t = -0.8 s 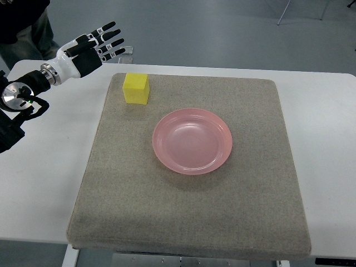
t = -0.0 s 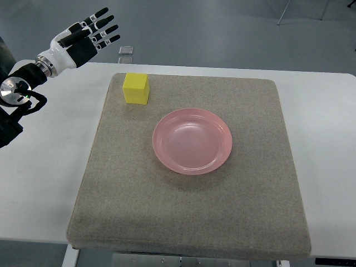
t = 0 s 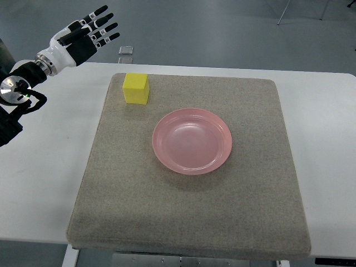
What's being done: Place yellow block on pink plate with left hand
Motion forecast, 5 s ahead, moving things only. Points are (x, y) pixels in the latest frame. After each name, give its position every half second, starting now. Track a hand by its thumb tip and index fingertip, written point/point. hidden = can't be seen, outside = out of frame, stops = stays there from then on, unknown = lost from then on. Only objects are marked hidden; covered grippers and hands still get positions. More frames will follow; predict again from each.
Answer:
yellow block: (136, 88) (136, 88) (136, 88) (136, 88) (136, 88) (137, 86) (156, 86) (179, 110) (190, 130) (195, 136) (195, 136)
black and white robot left hand: (107, 18)/(107, 7) (130, 54)/(135, 25) (131, 78)/(145, 43) (122, 98)/(145, 66) (129, 101)/(149, 72) (135, 99)/(149, 71) (153, 99)/(165, 67) (172, 123)/(192, 92) (180, 140)/(210, 113) (183, 138)/(217, 110) (183, 111)/(201, 79)

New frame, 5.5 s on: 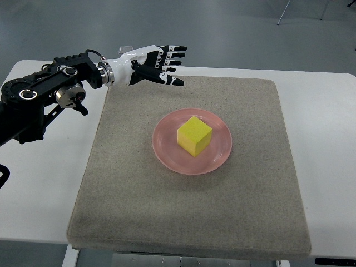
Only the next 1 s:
black and white robot left hand: (183, 84)/(186, 48) (161, 63)/(157, 44) (141, 44)/(136, 34)

